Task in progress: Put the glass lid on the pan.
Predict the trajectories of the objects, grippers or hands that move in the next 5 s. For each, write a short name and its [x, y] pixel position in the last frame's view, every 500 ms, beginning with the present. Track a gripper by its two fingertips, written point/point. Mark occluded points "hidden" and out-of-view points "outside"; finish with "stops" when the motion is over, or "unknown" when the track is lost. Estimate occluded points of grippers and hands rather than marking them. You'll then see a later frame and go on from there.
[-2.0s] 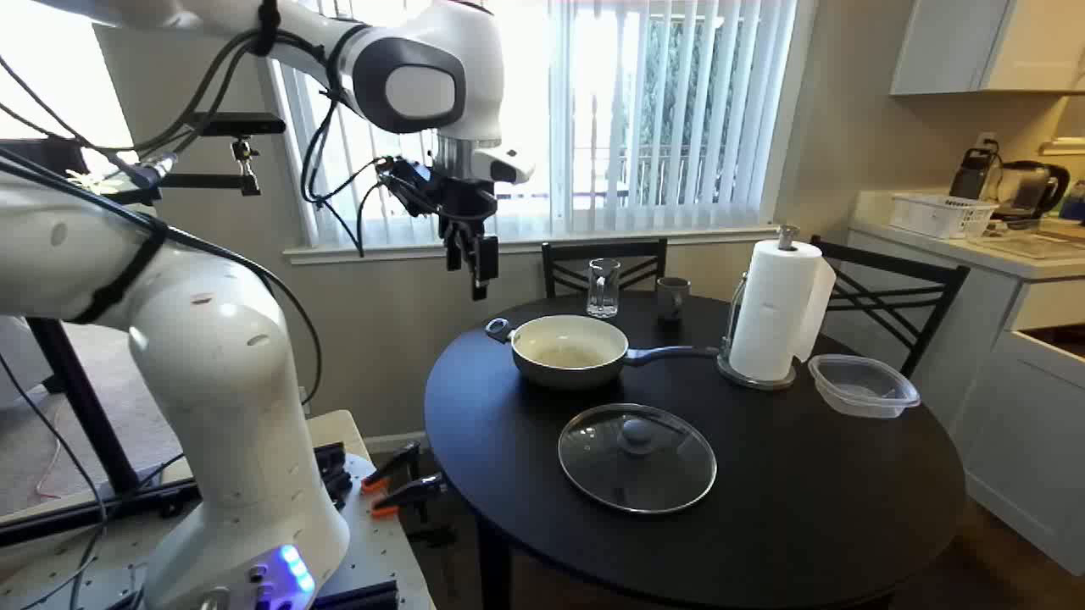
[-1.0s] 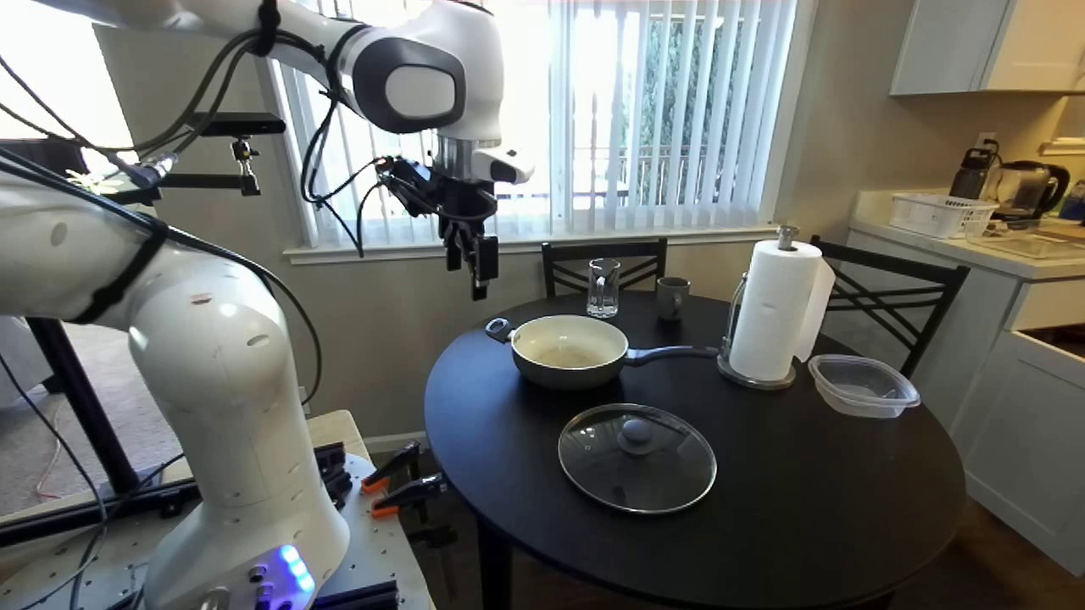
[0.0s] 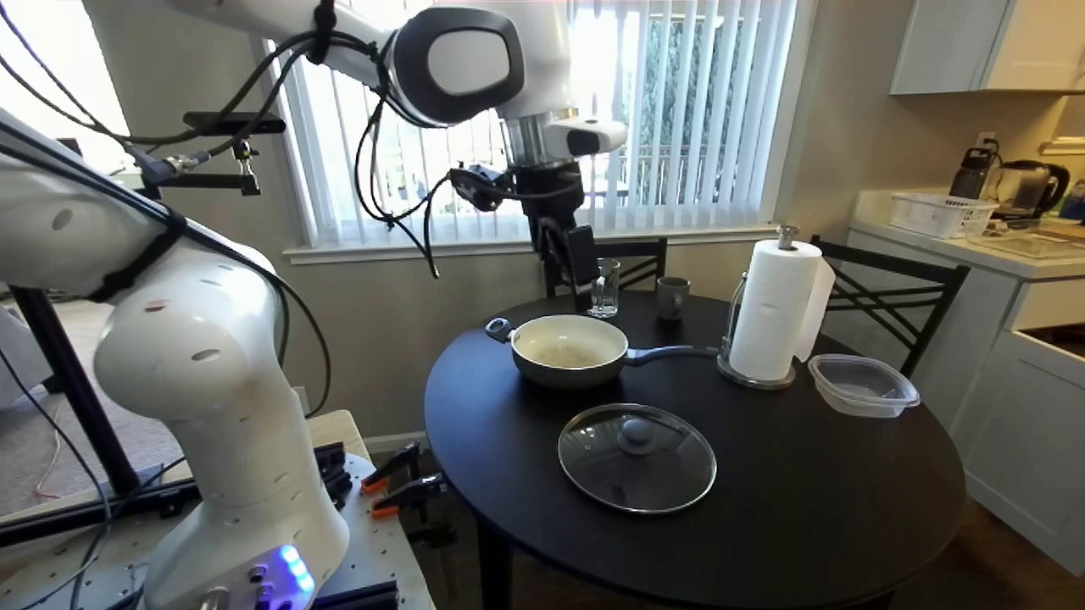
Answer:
gripper: [583, 310]/[557, 289] [613, 373]/[587, 343] [629, 402]/[608, 368] [633, 401]/[611, 367] [630, 405]/[609, 370] [638, 435]/[617, 401] [638, 442]/[615, 411] [636, 456]/[613, 424] [647, 455]/[623, 424] [645, 453]/[627, 429] [645, 450]/[630, 431]

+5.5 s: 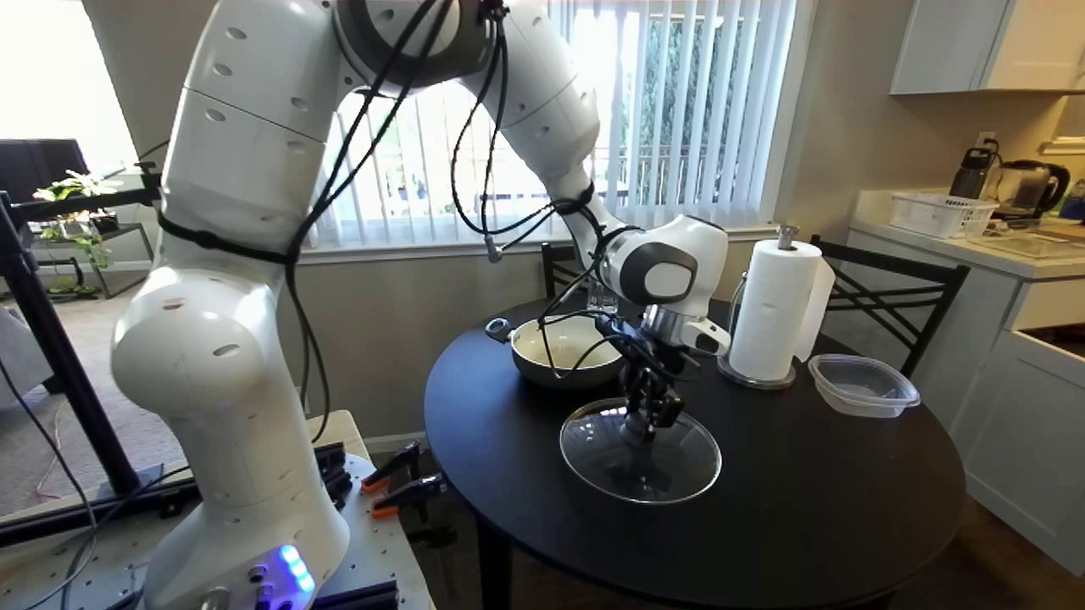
glass lid with knob: [641, 449] [634, 418] [627, 387] [619, 360] [609, 342] [600, 342] [592, 339] [585, 335] [577, 331] [574, 333] [570, 336]
gripper: [646, 441]/[631, 422] [651, 392]/[634, 378] [640, 359]/[621, 350] [628, 350]/[608, 345] [620, 332]/[597, 328] [609, 330]/[585, 327] [611, 332]/[588, 329] [607, 334]/[584, 331] [591, 319]/[569, 318] [587, 317]/[564, 316] [581, 325]/[558, 322]

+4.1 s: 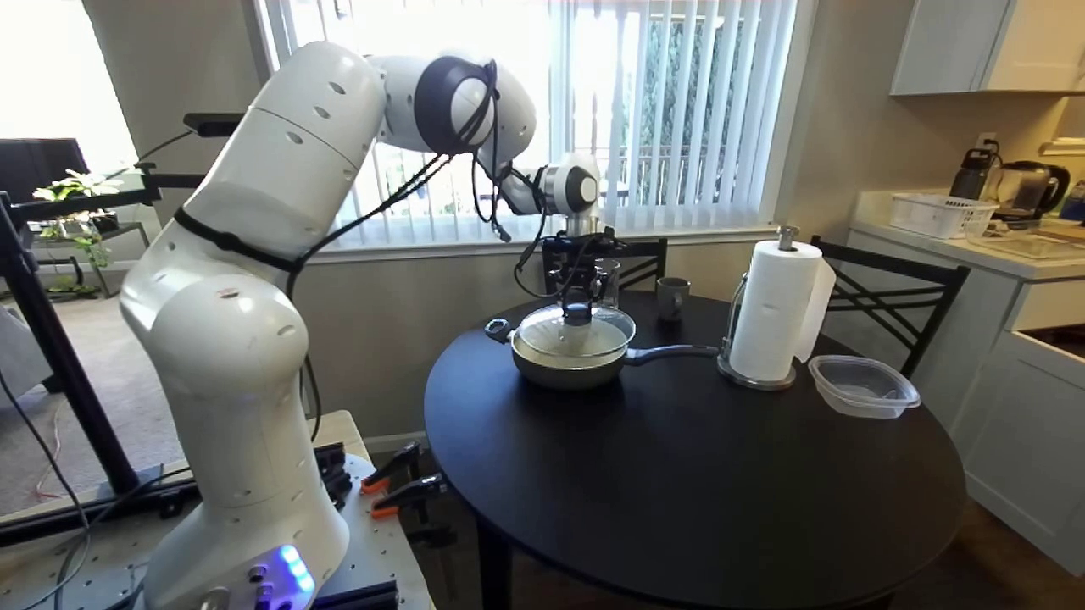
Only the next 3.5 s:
gripper: [590, 318]/[567, 316] [587, 318]/[564, 317] [580, 326]/[557, 323] [577, 328]/[554, 325] [582, 327]/[560, 325] [581, 324]/[559, 323] [588, 319]/[552, 317] [586, 296]/[549, 295]

